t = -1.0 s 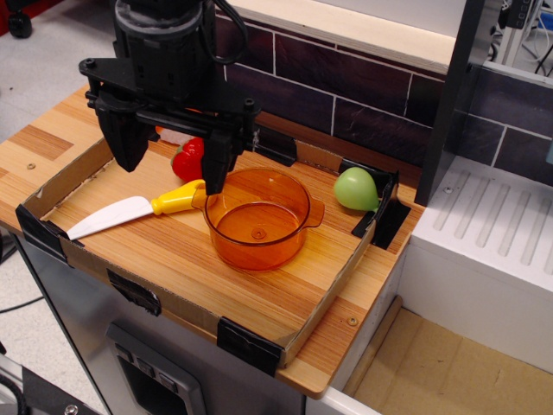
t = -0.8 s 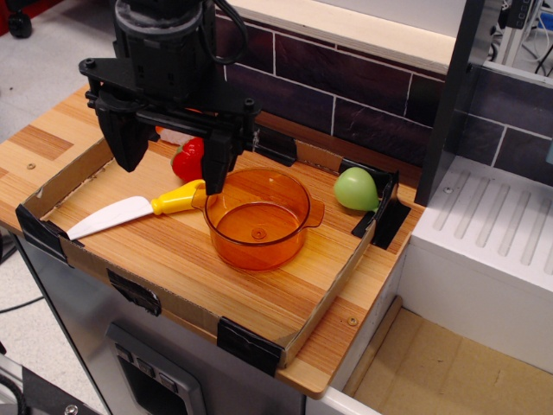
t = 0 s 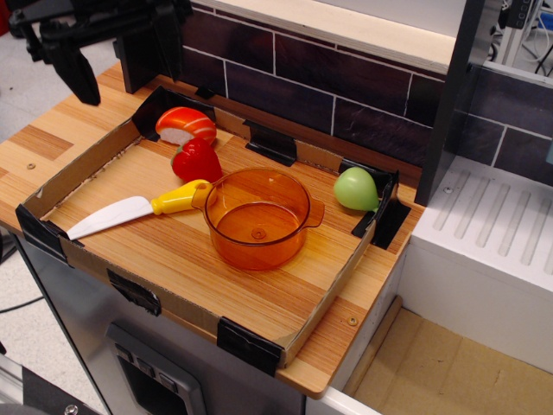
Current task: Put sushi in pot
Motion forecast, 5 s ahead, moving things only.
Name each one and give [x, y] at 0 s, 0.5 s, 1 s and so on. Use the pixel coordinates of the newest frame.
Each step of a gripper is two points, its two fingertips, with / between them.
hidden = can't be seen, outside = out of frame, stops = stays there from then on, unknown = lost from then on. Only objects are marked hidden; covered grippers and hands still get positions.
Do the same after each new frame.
salmon sushi toy: [186, 128] [186, 128] [186, 128] [186, 128] [186, 128] [186, 132] [181, 121] [222, 93] [260, 146] [263, 207] [262, 212]
black robot gripper: [93, 105]/[175, 79] [115, 94]/[172, 63] [142, 115]/[175, 81] [151, 139]/[183, 103] [155, 147]/[188, 111] [164, 155]/[189, 123] [162, 142]/[185, 112] [199, 119]/[225, 89] [233, 171]/[267, 138] [232, 214]/[273, 184] [228, 227]/[280, 192]

